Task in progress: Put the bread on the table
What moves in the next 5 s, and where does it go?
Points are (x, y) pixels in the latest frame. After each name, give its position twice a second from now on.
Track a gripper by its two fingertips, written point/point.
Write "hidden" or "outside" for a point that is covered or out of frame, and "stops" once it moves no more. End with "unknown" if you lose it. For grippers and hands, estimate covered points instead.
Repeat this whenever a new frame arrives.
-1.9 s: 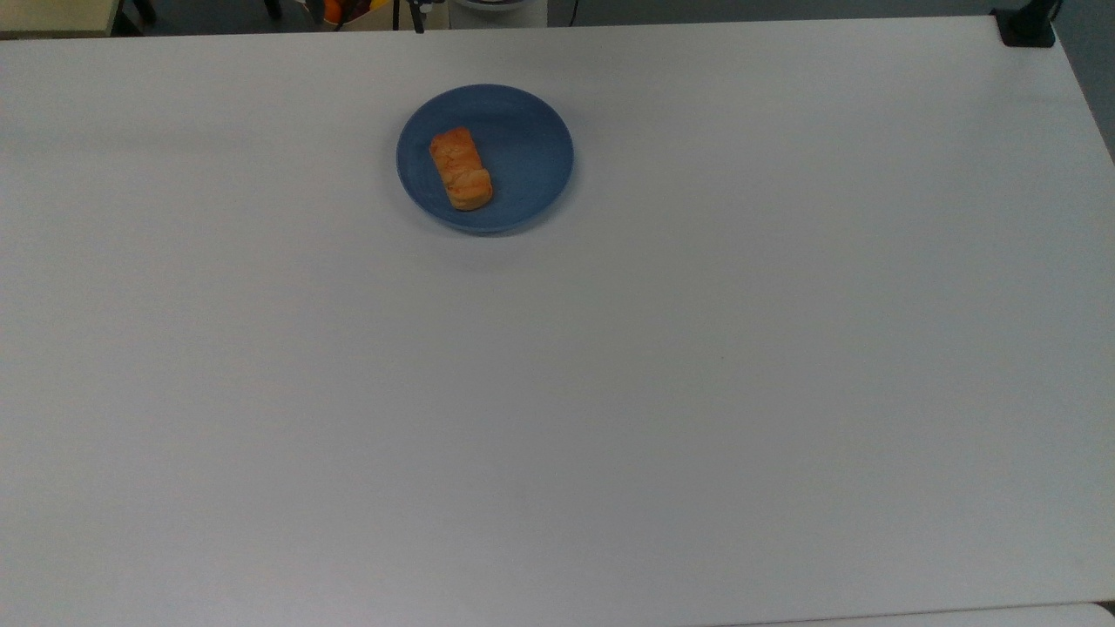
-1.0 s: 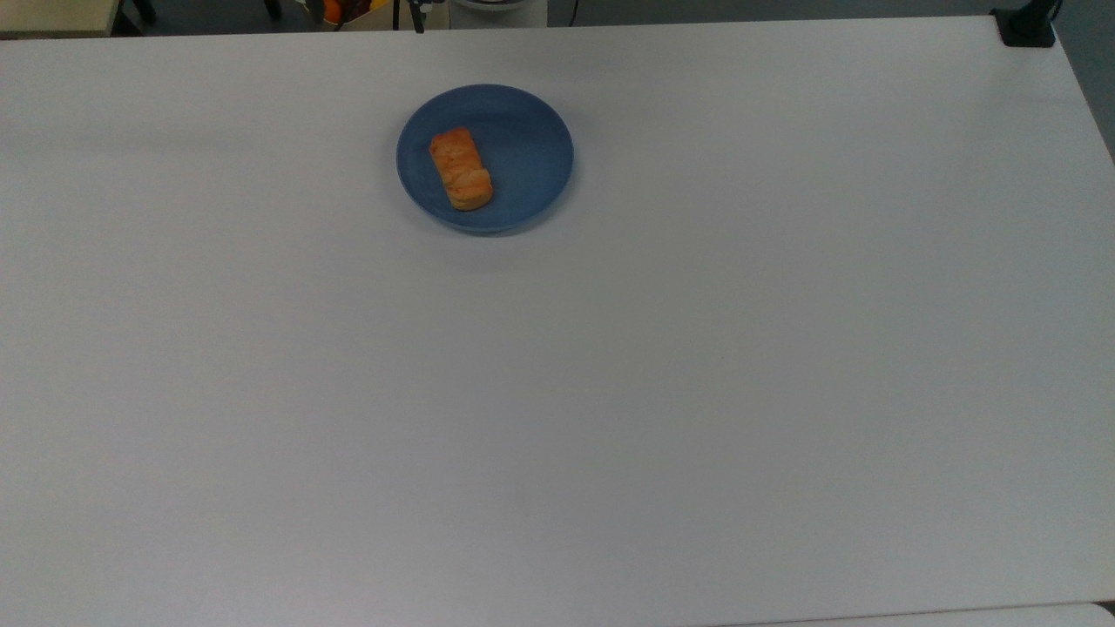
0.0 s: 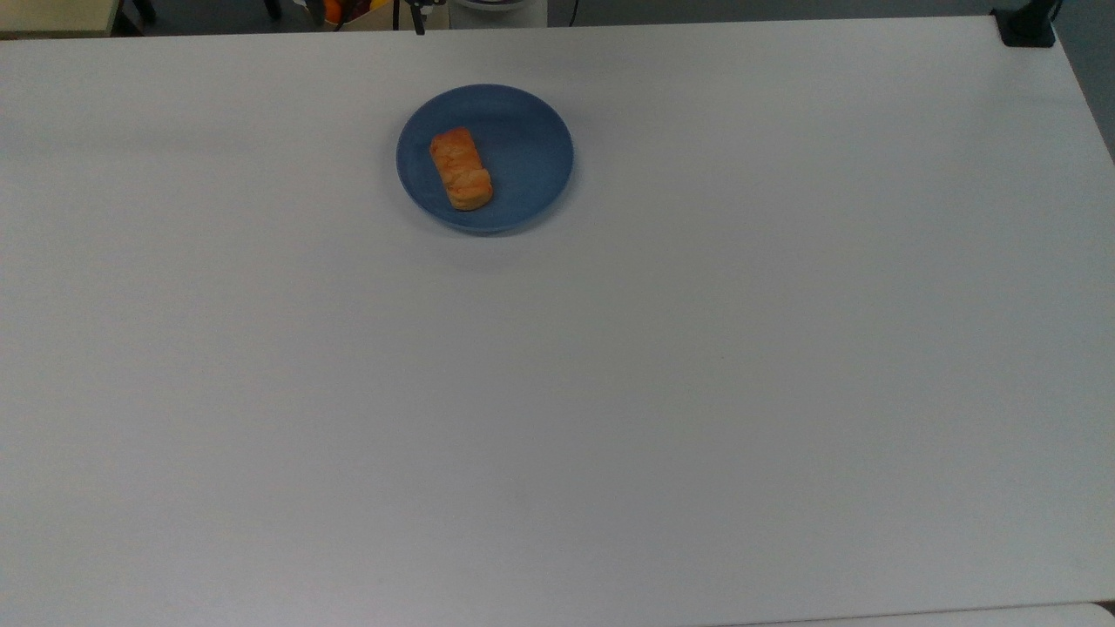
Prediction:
black two-finger gripper: (319, 26)/(420, 33) (322, 29)/(422, 37) (333, 39)/(431, 46) (364, 70)/(456, 73) (386, 113)/(474, 115) (397, 138)/(480, 136) (402, 146)/(482, 143) (420, 164)/(498, 160) (427, 169)/(503, 164) (428, 172)/(504, 167) (439, 177)/(497, 173)

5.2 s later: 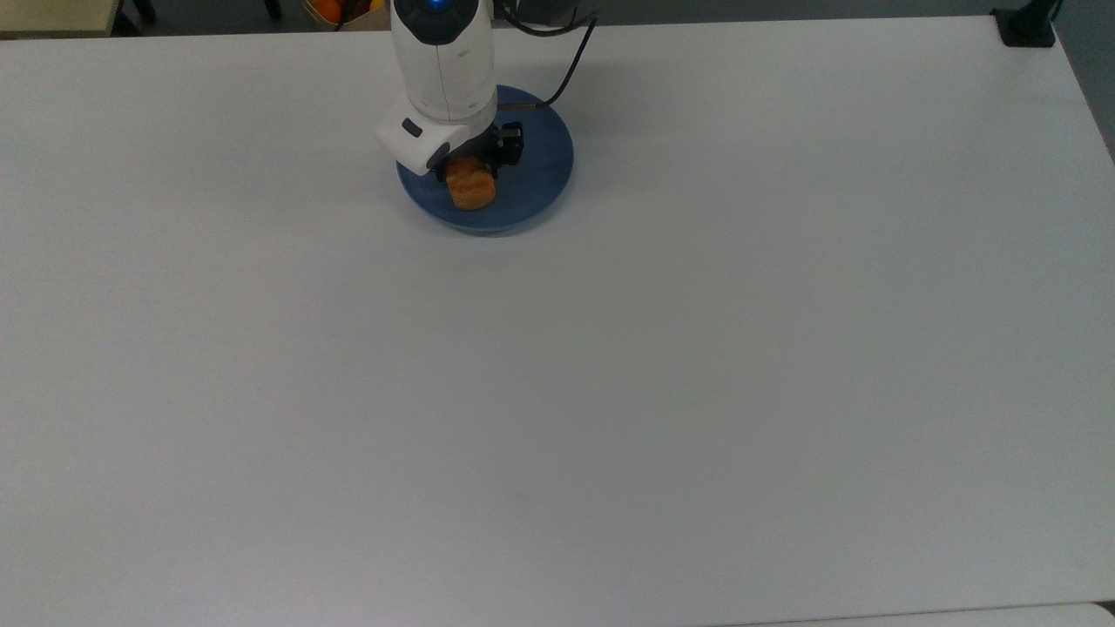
golden bread loaf: (467, 169) (467, 169) (461, 163) (408, 98) (482, 70) (704, 52) (815, 62) (831, 101) (827, 126) stops
black two-finger gripper: (443, 179)/(495, 176) (453, 177)/(482, 174) (454, 168)/(472, 166) (399, 93)/(415, 92) (474, 62)/(489, 60) (699, 57)/(707, 51) (811, 71)/(820, 63) (824, 108)/(836, 100) (814, 131)/(837, 125) (795, 133)/(850, 132) (766, 120)/(843, 124)

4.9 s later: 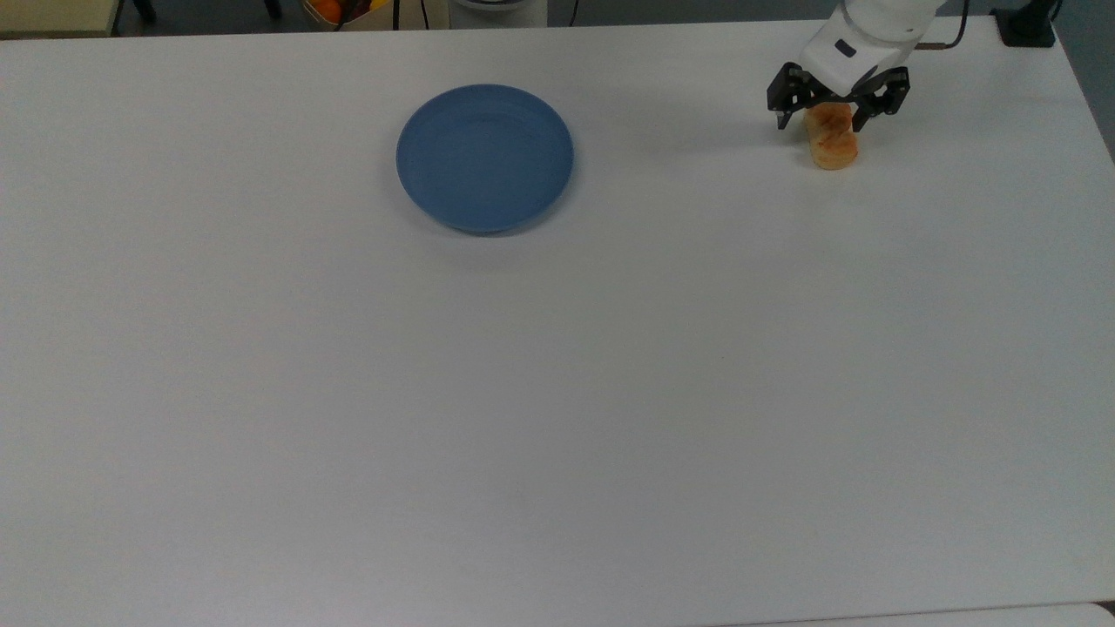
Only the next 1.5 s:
black two-finger gripper: (780, 127)/(855, 131) (701, 90)/(786, 96) (510, 67)/(604, 78) (340, 47)/(437, 63)

